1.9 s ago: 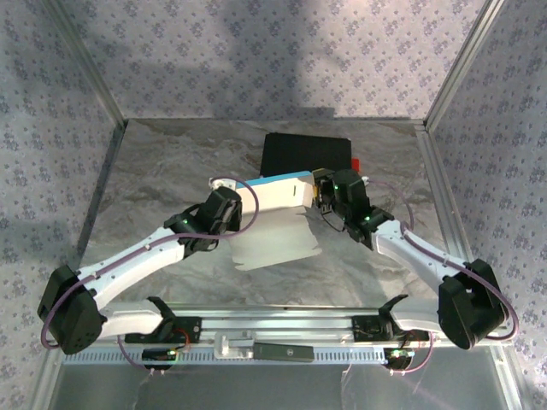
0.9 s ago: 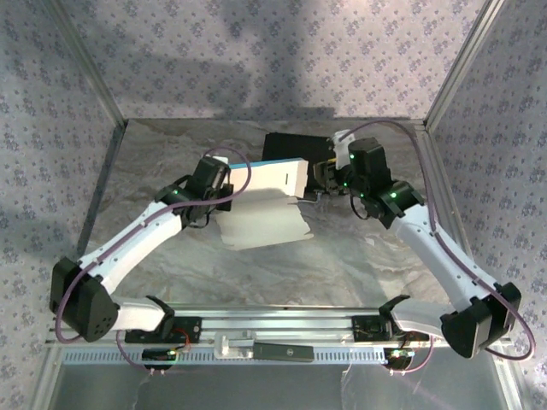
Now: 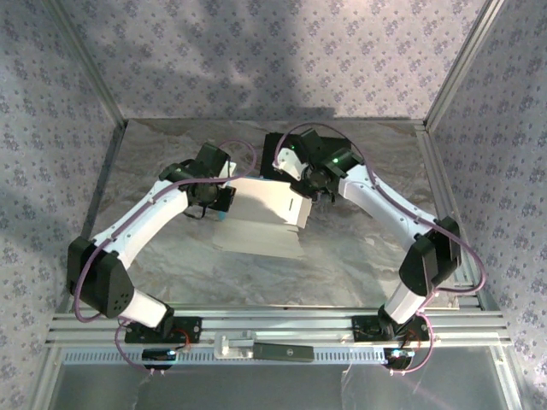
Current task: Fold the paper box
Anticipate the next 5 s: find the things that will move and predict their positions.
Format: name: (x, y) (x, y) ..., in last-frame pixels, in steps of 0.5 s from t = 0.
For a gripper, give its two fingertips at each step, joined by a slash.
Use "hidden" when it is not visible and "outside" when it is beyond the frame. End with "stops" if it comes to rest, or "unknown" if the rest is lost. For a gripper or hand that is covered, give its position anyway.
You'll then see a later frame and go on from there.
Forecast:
robot's right gripper: (299, 186)/(306, 175) (299, 189)/(306, 178) (302, 186)/(305, 181) (301, 184)/(301, 184) (295, 179)/(295, 179) (282, 171)/(289, 171) (301, 160)/(314, 162) (297, 161)/(309, 166) (297, 168)/(308, 174) (293, 163)/(300, 171) (294, 168)/(294, 168)

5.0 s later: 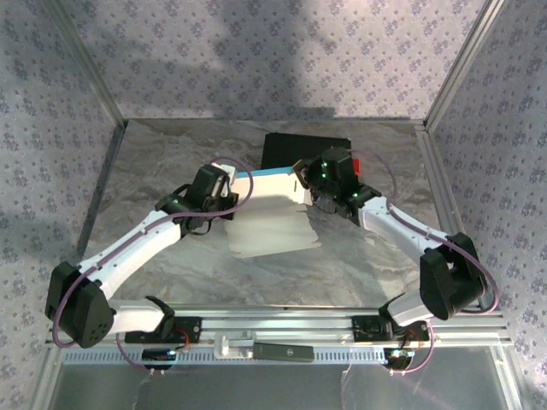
robot's left gripper: (230, 199)/(231, 199) (223, 190)/(223, 190) (224, 189)/(224, 189) (223, 189)/(224, 189) (222, 188)/(222, 189) (226, 189)/(226, 189) stops
robot's right gripper: (294, 168)/(294, 168) (315, 180)/(322, 187) (301, 204)/(311, 209) (297, 195)/(302, 197) (297, 197)/(302, 199) (300, 197)/(306, 200) (306, 191)/(310, 196) (308, 185)/(309, 192) (312, 183)/(311, 193) (312, 185)/(312, 195) (304, 201)/(314, 206)

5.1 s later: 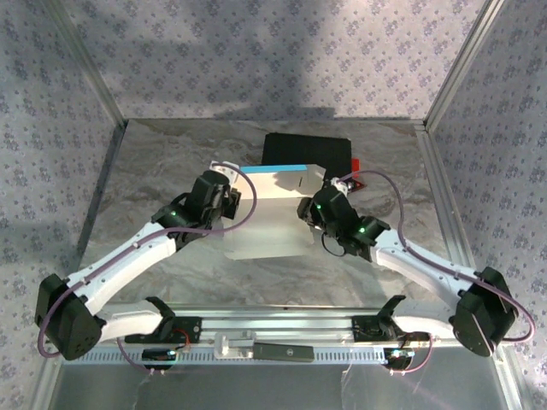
robot's right gripper: (303, 205)/(315, 210) (302, 198)/(315, 202) (301, 202)/(314, 207) (302, 201)/(309, 204) (302, 200)/(302, 200) (305, 201)/(308, 202) (307, 203)/(313, 204) (305, 200)/(308, 201) (304, 203)/(304, 203) (299, 196)/(299, 196) (291, 199)/(291, 199)

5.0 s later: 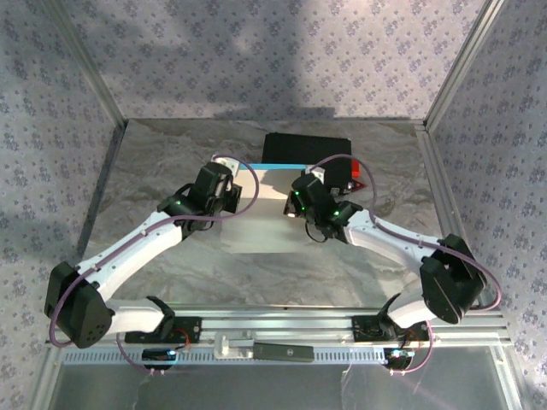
blue and white paper box: (271, 208) (267, 214) (262, 199) (249, 188) (249, 188) (250, 189) (251, 190) (255, 194) (268, 208) (276, 210) (281, 205)
robot's left gripper: (232, 186)/(232, 187) (228, 190)/(228, 190) (219, 185)/(219, 185) (216, 174)/(217, 174) (219, 178)/(219, 178) (218, 178)/(218, 178) (218, 181)/(218, 181) (220, 184)/(220, 185) (238, 201)/(239, 201) (243, 201)/(243, 201) (248, 201)/(248, 201)
robot's right gripper: (291, 199)/(291, 199) (282, 208)/(282, 208) (274, 190)/(289, 187) (318, 167)/(322, 168) (298, 166)/(300, 165) (288, 172)/(291, 169) (280, 176)/(286, 172) (279, 179)/(284, 176) (297, 202)/(300, 201) (300, 200)/(304, 199) (304, 196)/(309, 195)

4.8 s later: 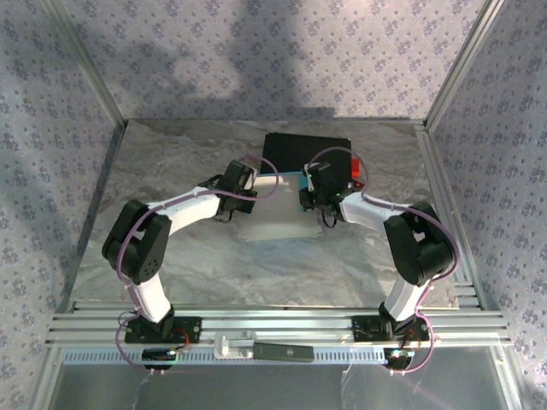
blue and white paper box: (279, 206) (284, 203) (283, 202) (283, 203) (284, 203) (285, 203) (287, 203) (288, 203) (289, 207) (289, 211) (290, 212)
robot's left gripper: (247, 200)/(247, 200) (251, 198)/(251, 198) (252, 197)/(252, 198) (252, 197)/(252, 197) (254, 200)/(254, 200) (257, 200)/(257, 200) (256, 201)/(257, 201) (256, 201)/(256, 201) (255, 204)/(256, 204) (256, 210)/(257, 210) (255, 209)/(255, 209)
robot's right gripper: (303, 196)/(307, 195) (306, 194)/(313, 192) (308, 191)/(312, 190) (311, 193)/(312, 193) (313, 194)/(315, 194) (311, 192)/(318, 192) (312, 191)/(321, 190) (314, 191)/(315, 190) (318, 197)/(318, 197) (317, 204)/(320, 204) (311, 200)/(317, 200)

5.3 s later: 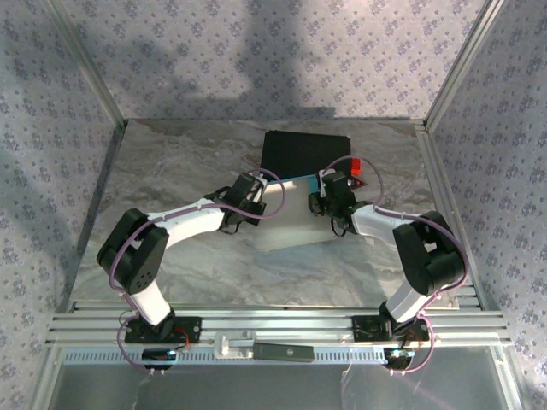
blue and white paper box: (291, 212) (292, 214) (289, 221) (285, 227) (282, 224) stops
robot's right gripper: (312, 199)/(319, 198) (311, 198)/(319, 197) (307, 197)/(314, 195) (306, 207)/(317, 204) (309, 213)/(320, 211) (308, 212)/(317, 211) (300, 209)/(311, 207) (316, 211)/(327, 211) (313, 213)/(323, 214) (306, 210)/(314, 209) (305, 211)/(315, 209)

